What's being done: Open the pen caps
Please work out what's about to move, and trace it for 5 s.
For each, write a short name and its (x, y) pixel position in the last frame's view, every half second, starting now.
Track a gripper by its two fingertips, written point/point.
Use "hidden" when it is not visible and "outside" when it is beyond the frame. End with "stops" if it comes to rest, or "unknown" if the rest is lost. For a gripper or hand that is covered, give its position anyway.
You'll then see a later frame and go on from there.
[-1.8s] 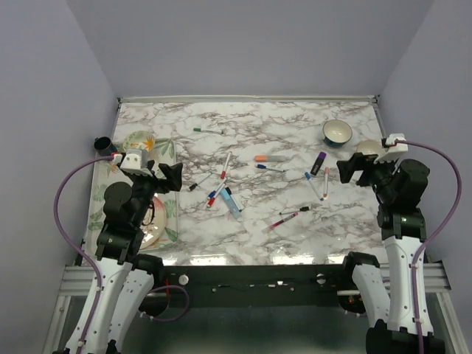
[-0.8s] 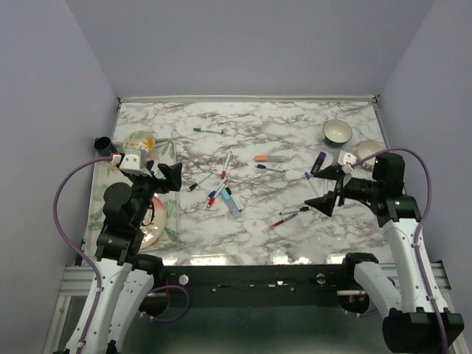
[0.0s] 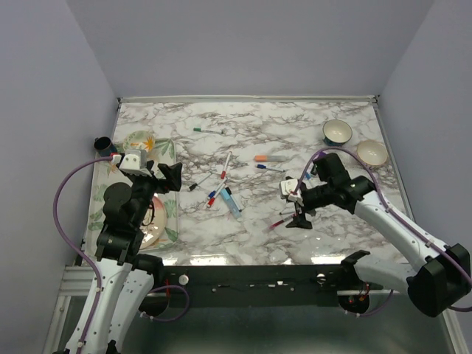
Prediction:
red pen: (284, 221) (284, 221) (284, 221) (284, 221) (284, 221) (284, 221) (285, 222) (285, 224) (281, 223) (283, 215) (284, 211)
clear pen cap: (268, 229) (268, 229) (268, 229) (268, 229) (268, 229) (268, 229) hidden hidden hidden (268, 204) (269, 202)
robot's left gripper: (155, 160)/(180, 162) (155, 160)/(180, 162) (155, 160)/(180, 162) (155, 160)/(180, 162) (155, 160)/(180, 162) (155, 160)/(180, 162) (155, 160)/(180, 162) (155, 160)/(180, 162) (162, 162)/(185, 162) (200, 184)/(214, 180) (241, 194)/(257, 191)
robot's right gripper: (286, 225)/(281, 199) (282, 234)/(276, 209) (282, 237)/(275, 213) (283, 236)/(276, 213) (277, 234)/(273, 221) (276, 228)/(274, 221) (276, 228)/(275, 224) (275, 227)/(275, 227) (270, 229)/(270, 229) (276, 209)/(276, 209) (276, 206)/(276, 206)

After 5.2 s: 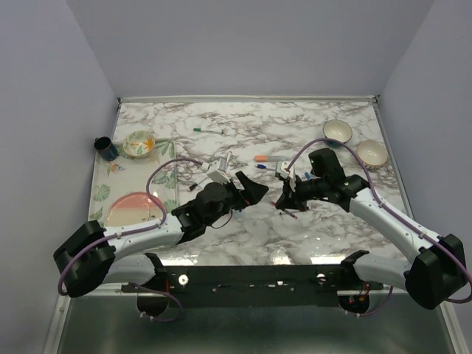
red pen: (284, 210) (284, 206) (283, 205) (282, 204) (281, 204) (282, 206) (282, 208) (289, 204) (296, 200) (308, 197) (320, 193)
robot's left gripper: (251, 191)/(267, 187) (265, 191)/(275, 188) (274, 189)/(274, 189) (270, 189)/(270, 189) (270, 186)/(270, 186) (264, 185)/(264, 185) (213, 175)/(213, 175) (210, 185)/(210, 185) (221, 198)/(222, 198) (241, 211)/(241, 211) (255, 213)/(255, 213)
robot's right gripper: (276, 205)/(276, 205) (276, 200)/(276, 200) (276, 200)/(276, 200) (273, 206)/(275, 197) (273, 209)/(275, 197) (273, 205)/(273, 205) (276, 211)/(276, 211) (280, 211)/(280, 211) (293, 200)/(293, 200) (306, 197)/(306, 197) (316, 197)/(316, 197)

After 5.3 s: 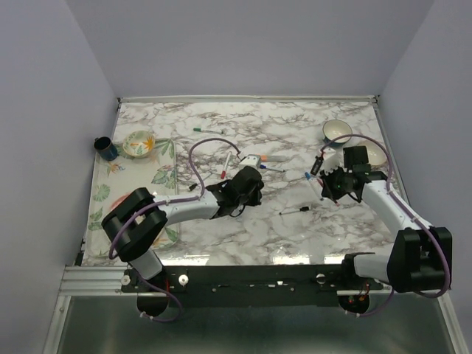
red pen: (327, 191) (313, 141) (307, 141) (304, 143) (299, 149) (291, 154) stops
robot's left gripper: (259, 195)/(260, 195) (244, 137)/(244, 137) (243, 136)/(244, 136) (240, 145)/(240, 145) (239, 147)/(241, 147) (235, 145)/(241, 146) (225, 133)/(240, 134) (204, 141)/(227, 143) (192, 148)/(215, 153) (193, 148)/(216, 153) (208, 149)/(228, 154)
robot's right gripper: (324, 193)/(324, 193) (309, 143)/(309, 143) (300, 142)/(301, 142) (299, 150)/(301, 150) (299, 146)/(302, 145) (299, 147)/(303, 147) (300, 146)/(303, 144) (302, 177)/(311, 172) (310, 182)/(316, 178) (312, 185)/(315, 183) (310, 185)/(310, 185)

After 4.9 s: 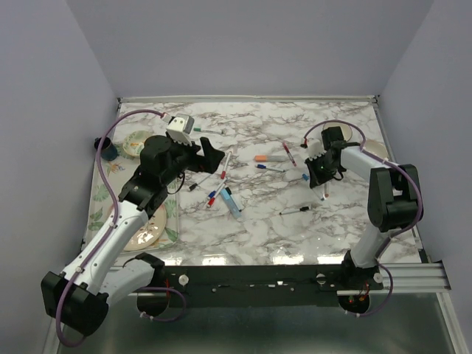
white marker with light blue end: (313, 188) (297, 185) (291, 185) (290, 186) (290, 185) (287, 182) (287, 184) (290, 184) (295, 175) (296, 158) (297, 150)
light blue marker cap: (305, 177) (288, 172) (282, 172) hidden hidden hidden hidden hidden hidden hidden hidden
robot's left gripper: (202, 147)/(223, 152) (235, 172)/(248, 169) (271, 167)/(279, 162) (282, 168)/(287, 166) (285, 167)/(285, 167) (284, 162)/(284, 162) (210, 119)/(210, 119) (208, 144)/(208, 144) (202, 154)/(202, 154) stops
robot's right gripper: (312, 186)/(312, 186) (294, 180)/(294, 180) (287, 182)/(287, 182) (287, 182)/(287, 182) (286, 184)/(287, 181) (285, 182)/(285, 182) (281, 186)/(281, 186) (286, 187)/(286, 187) (294, 173)/(294, 173) (296, 154)/(296, 154) (293, 151)/(294, 151)

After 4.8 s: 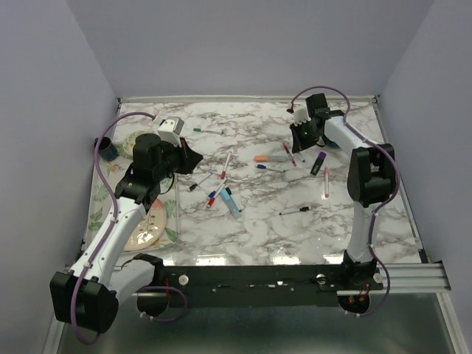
robot's left gripper: (201, 155)/(201, 155) (201, 155)/(201, 155) (201, 156)/(201, 156) (201, 156)/(201, 156) (202, 157)/(202, 157) (207, 158)/(207, 158) (236, 155)/(236, 155) (235, 153)/(235, 153) (234, 159)/(234, 159) (231, 156)/(234, 156) (227, 154)/(236, 155)
robot's right gripper: (294, 151)/(295, 151) (292, 152)/(293, 151) (291, 153)/(294, 152) (291, 154)/(295, 152) (291, 154)/(296, 152) (295, 162)/(300, 159) (297, 171)/(301, 168) stops

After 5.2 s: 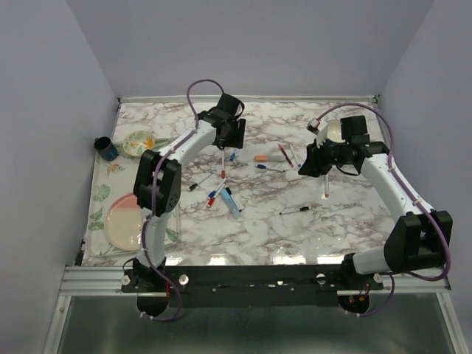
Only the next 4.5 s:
robot's left gripper: (224, 145)/(239, 147) (203, 136)/(226, 138) (182, 159)/(206, 163) (181, 156)/(205, 161) stops
robot's right gripper: (299, 172)/(303, 168) (302, 177)/(306, 173) (307, 182)/(315, 175) (312, 185)/(321, 179) (313, 189)/(323, 183) (317, 190)/(327, 185) (323, 188)/(331, 185) (327, 187)/(329, 186) (330, 187)/(331, 187) (327, 180)/(329, 180)

